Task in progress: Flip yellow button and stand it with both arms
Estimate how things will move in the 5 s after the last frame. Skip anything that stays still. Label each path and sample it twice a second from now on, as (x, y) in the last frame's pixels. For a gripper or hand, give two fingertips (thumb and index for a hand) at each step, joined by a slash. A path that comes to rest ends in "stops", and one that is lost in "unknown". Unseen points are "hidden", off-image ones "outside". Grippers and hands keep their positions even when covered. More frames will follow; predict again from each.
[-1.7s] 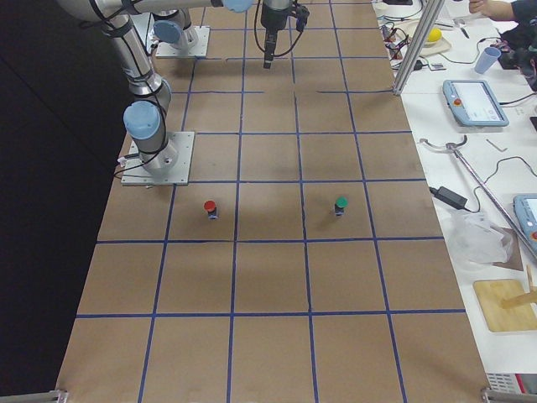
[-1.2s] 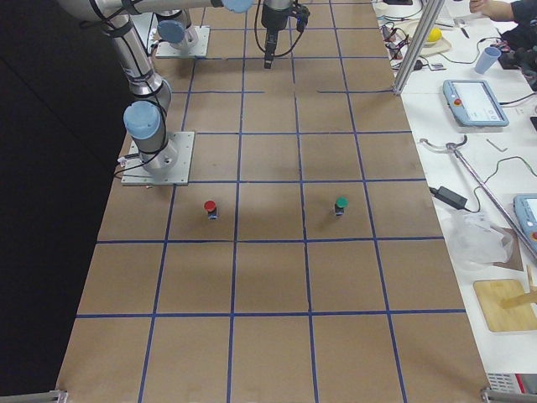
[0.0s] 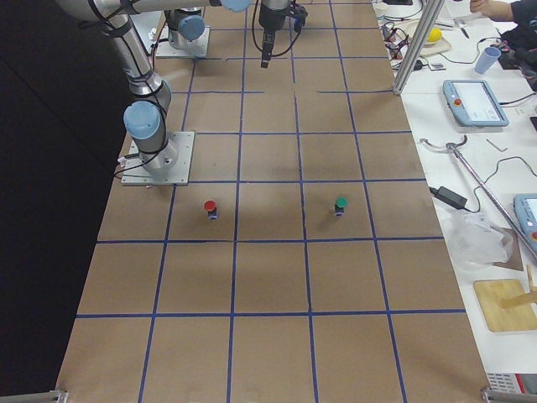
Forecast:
yellow push button: hidden hidden hidden hidden (292, 48) (292, 43) (291, 35) (290, 29) hidden hidden hidden
robot's left gripper: outside/(280, 7) (278, 8)/(279, 16) (277, 13)/(278, 16) (283, 21)/(283, 22) (288, 40)/(289, 38) (292, 41)/(292, 35) (291, 31)/(291, 23) (288, 28)/(287, 19) (285, 24)/(284, 15) stops
robot's right gripper: (266, 51)/(264, 67) (266, 51)/(264, 67) (266, 51)/(264, 67) (266, 52)/(263, 68) (259, 55)/(256, 72) (270, 47)/(259, 63) (294, 26)/(274, 42) (302, 13)/(281, 30) (304, 17)/(284, 33) stops

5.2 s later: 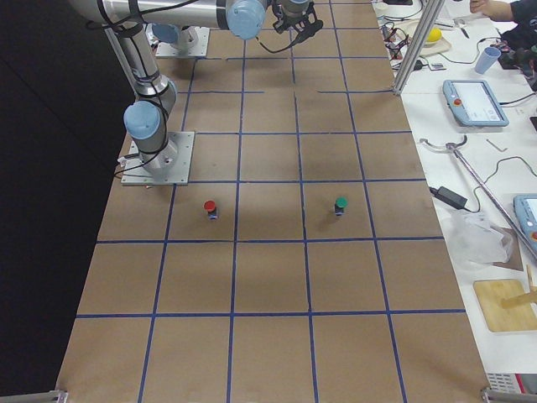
yellow push button: hidden hidden hidden hidden hidden (278, 124) (280, 150) (281, 177) (282, 199) (281, 202) (280, 205)
person's hand: (474, 3)/(470, 6) (474, 3)/(470, 6) (474, 3)/(470, 6) (475, 4)/(470, 8) (476, 5)/(471, 10) (477, 7)/(472, 12) (479, 13)/(474, 19) (480, 18)/(476, 25) (482, 22)/(478, 29) stops
robot's left gripper: (285, 24)/(284, 14) (285, 23)/(284, 14) (285, 26)/(284, 5) (283, 23)/outside (282, 16)/(286, 5) (283, 4)/(286, 9) outside/(280, 1) stops
robot's right gripper: (298, 20)/(286, 29) (297, 19)/(287, 26) (297, 19)/(287, 26) (301, 32)/(292, 40) (292, 63)/(287, 73) (286, 116)/(287, 126) (279, 160)/(283, 170) (284, 186)/(288, 196) (287, 189)/(290, 199) (284, 191)/(287, 202) (285, 196)/(288, 206)

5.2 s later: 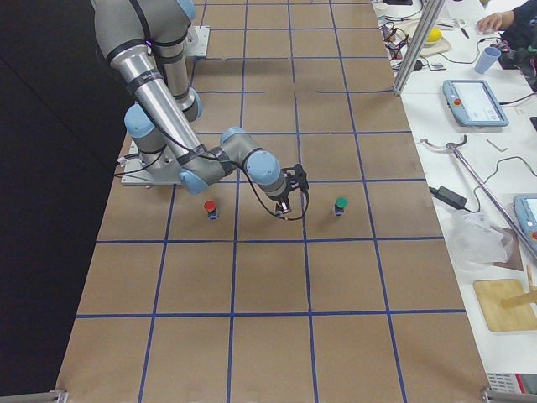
robot's right gripper: (284, 196)/(287, 206) (282, 194)/(286, 208) (278, 189)/(284, 212) (280, 171)/(280, 196) (298, 136)/(293, 159) (302, 110)/(295, 132) (301, 106)/(294, 127) (300, 101)/(293, 121) (288, 82)/(282, 101) (281, 65)/(280, 81) (273, 55)/(272, 71)

